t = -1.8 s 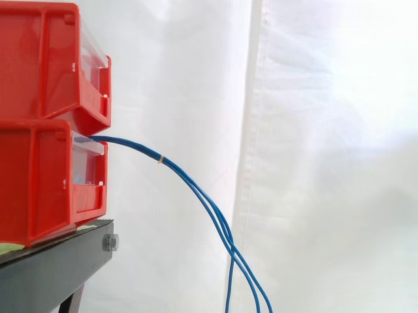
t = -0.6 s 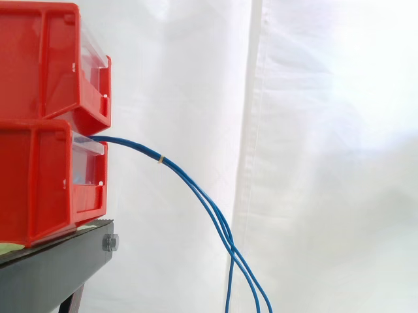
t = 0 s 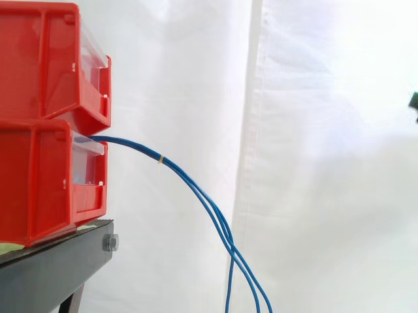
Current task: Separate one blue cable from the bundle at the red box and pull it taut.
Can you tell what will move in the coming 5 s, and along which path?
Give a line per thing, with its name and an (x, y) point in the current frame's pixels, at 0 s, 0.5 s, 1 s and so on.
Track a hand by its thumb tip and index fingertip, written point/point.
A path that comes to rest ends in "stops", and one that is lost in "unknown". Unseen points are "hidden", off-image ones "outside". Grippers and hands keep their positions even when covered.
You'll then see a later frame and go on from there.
five-fingered robot hand: outside (417, 65)/(366, 142) (388, 85)/(329, 162) (332, 112)/(278, 180) (287, 133)/(235, 199) (246, 152)/(194, 220) (238, 153)/(181, 218) (237, 150)/(176, 212) (231, 153)/(168, 211) (218, 162)/(161, 213) (208, 153)/(162, 199)

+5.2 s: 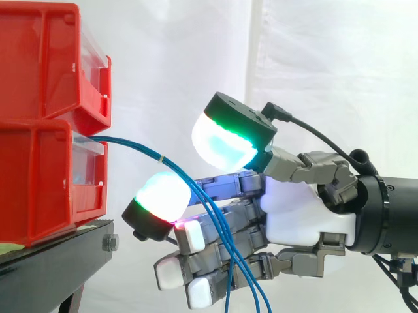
single blue cable: (201, 196) (203, 195) (204, 195) (207, 193) (216, 191) (220, 189) (224, 187) (224, 188) (220, 188) (221, 185) (236, 181)
tied blue cable bundle: (201, 191) (203, 191) (203, 191) (207, 188) (218, 183) (220, 180) (223, 178) (223, 178) (218, 177) (218, 173) (231, 166)
five-fingered robot hand: (205, 145)/(163, 191) (202, 139)/(164, 188) (201, 134)/(166, 187) (200, 128)/(167, 183) (197, 124)/(166, 170) (196, 134)/(168, 165) (198, 139)/(170, 162) (197, 136)/(172, 165) (194, 139)/(173, 165) (194, 134)/(176, 159) (195, 119)/(176, 148)

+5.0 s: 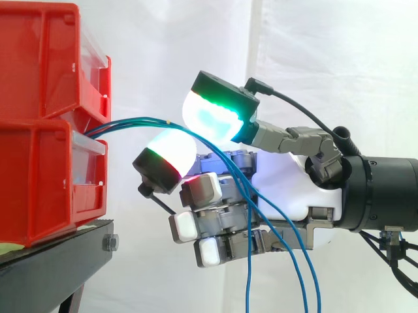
single blue cable: (236, 181) (245, 175) (236, 180) (225, 179) (226, 174) (231, 173) (242, 172) (241, 175) (244, 173) (246, 172) (240, 175)
tied blue cable bundle: (231, 166) (242, 163) (231, 166) (225, 166) (227, 161) (231, 159) (240, 157) (236, 160) (240, 159) (246, 158) (247, 158)
five-fingered robot hand: (195, 119)/(176, 148) (201, 110)/(176, 147) (198, 125)/(177, 151) (195, 127)/(178, 151) (195, 123)/(179, 147) (195, 118)/(179, 143) (198, 108)/(182, 141) (195, 112)/(183, 143) (200, 117)/(184, 143) (206, 121)/(185, 143) (208, 121)/(186, 142)

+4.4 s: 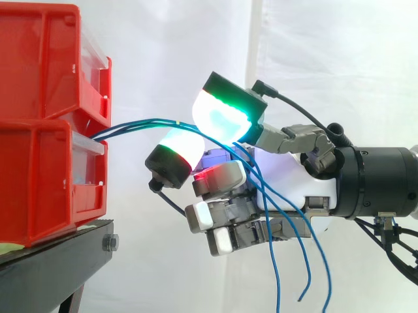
single blue cable: (248, 171) (241, 175) (235, 178) (229, 182) (221, 185) (215, 188) (214, 189) (213, 190) (213, 190) (212, 191) (210, 191)
tied blue cable bundle: (246, 158) (247, 158) (248, 157) (249, 156) (244, 155) (240, 155) (241, 155) (242, 155) (244, 155) (238, 153) (239, 153)
five-fingered robot hand: (205, 121)/(185, 143) (208, 121)/(186, 142) (210, 121)/(187, 141) (213, 121)/(189, 140) (204, 113)/(184, 139) (198, 107)/(181, 138) (200, 113)/(184, 138) (202, 118)/(186, 137) (201, 106)/(184, 137) (197, 106)/(183, 136) (194, 103)/(182, 135)

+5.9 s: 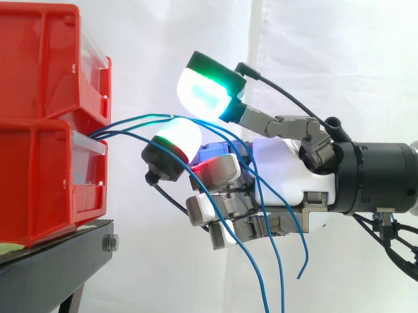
single blue cable: (206, 192) (206, 192) (202, 193) (201, 194) (199, 194) (199, 194) (199, 195) (198, 196) stops
five-fingered robot hand: (189, 96)/(181, 135) (189, 106)/(184, 137) (196, 105)/(183, 136) (197, 104)/(183, 135) (194, 103)/(182, 133) (200, 115)/(183, 134) (199, 113)/(182, 133) (194, 106)/(181, 131) (191, 101)/(181, 130) stops

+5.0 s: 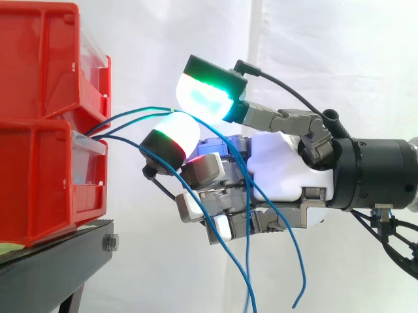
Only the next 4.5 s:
single blue cable: (195, 198) (191, 198) (187, 199) (187, 199) (189, 199) (192, 198) (195, 196) (191, 198) (187, 199) (192, 197)
tied blue cable bundle: (234, 151) (240, 149) (246, 147) (246, 147) (243, 148) (241, 146) (238, 143) (250, 141) (249, 140) (240, 143)
five-fingered robot hand: (189, 100)/(181, 129) (191, 93)/(180, 128) (192, 87)/(179, 126) (194, 91)/(180, 126) (195, 97)/(180, 125) (193, 94)/(180, 122) (191, 91)/(180, 119) (195, 87)/(180, 119) (187, 80)/(179, 120) (186, 88)/(180, 122)

